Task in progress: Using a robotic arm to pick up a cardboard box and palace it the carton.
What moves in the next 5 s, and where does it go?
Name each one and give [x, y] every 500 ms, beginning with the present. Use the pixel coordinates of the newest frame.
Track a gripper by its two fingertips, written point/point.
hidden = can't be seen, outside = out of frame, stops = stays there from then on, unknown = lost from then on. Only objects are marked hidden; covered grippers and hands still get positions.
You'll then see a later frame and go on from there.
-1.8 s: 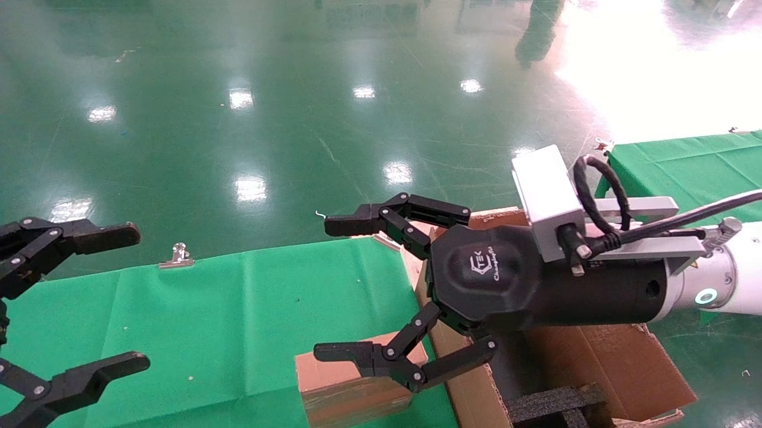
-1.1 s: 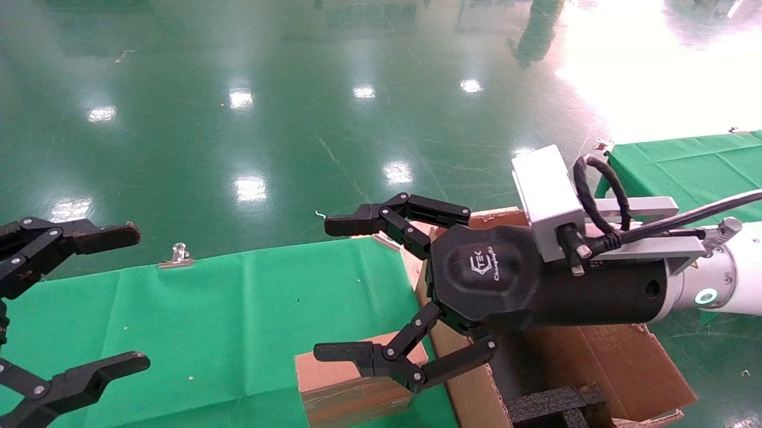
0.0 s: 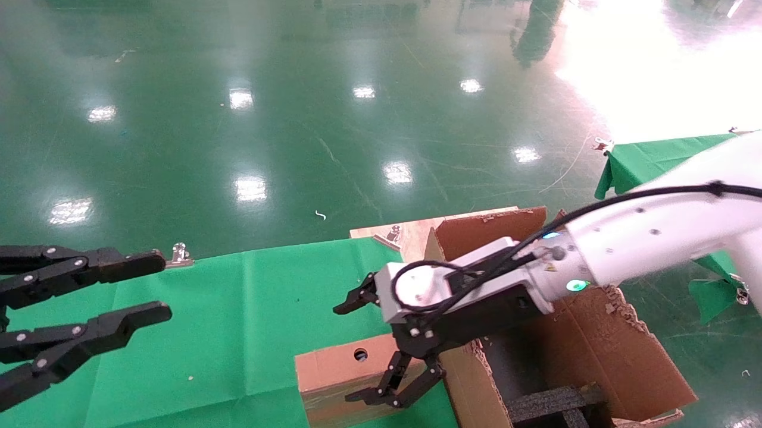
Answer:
small cardboard box: [361, 380] [361, 380] [361, 380] [361, 380] [362, 383] [361, 375] [363, 265] [377, 181] [452, 189] [567, 216] [578, 230]
robot's left gripper: [72, 335]/[67, 275] [78, 311]/[76, 293] [78, 305]/[77, 299] [77, 312]/[75, 292] [70, 338]/[65, 272] [55, 365]/[48, 258] [48, 374]/[41, 254] stops
robot's right gripper: [349, 391]/[338, 320] [366, 399]/[347, 339] [377, 396]/[351, 342] [375, 396]/[351, 345] [368, 390]/[352, 355] [364, 371]/[355, 353] [371, 255]/[363, 238] [368, 180]/[360, 161] [450, 171]/[444, 152] [565, 207]/[561, 190] [583, 223]/[580, 205]

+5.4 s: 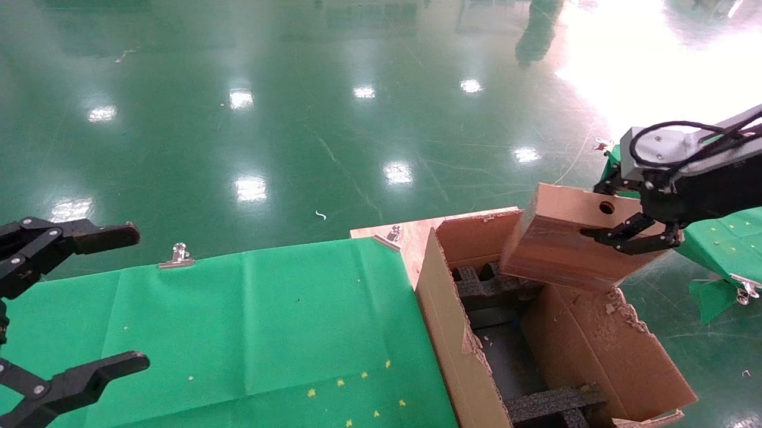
small cardboard box: [582, 237] [619, 257] [629, 275] [623, 286] [609, 296] [599, 305] [595, 313] [590, 321] [589, 324] [585, 330] [580, 338]
robot's right gripper: [589, 224]/[589, 208] [612, 232]/[621, 222] [629, 247]/[642, 242] [621, 260]/[635, 256] [607, 267]/[620, 263] [599, 280]/[611, 276] [592, 294]/[604, 290] [587, 300]/[597, 296] [587, 302]/[597, 299] [584, 316]/[593, 313] [577, 332]/[585, 329]

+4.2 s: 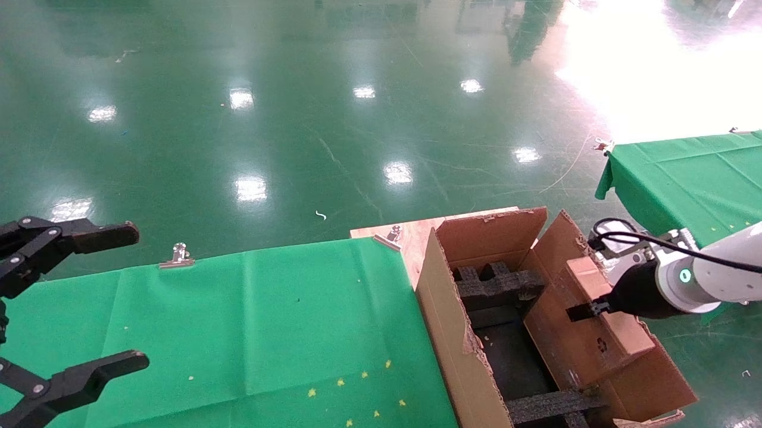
small cardboard box: [588, 325] [583, 333] [578, 342] [573, 349] [571, 350] [570, 343] [558, 344] [550, 347] stops
robot's right gripper: [587, 306]/[596, 302] [581, 323]/[590, 320] [575, 338]/[584, 335] [569, 346]/[577, 343] [564, 348]/[573, 344] [563, 344]/[581, 338] [558, 325]/[588, 313] [530, 269]/[566, 252] [460, 233]/[493, 207] [451, 239]/[483, 212] [407, 270]/[435, 237]

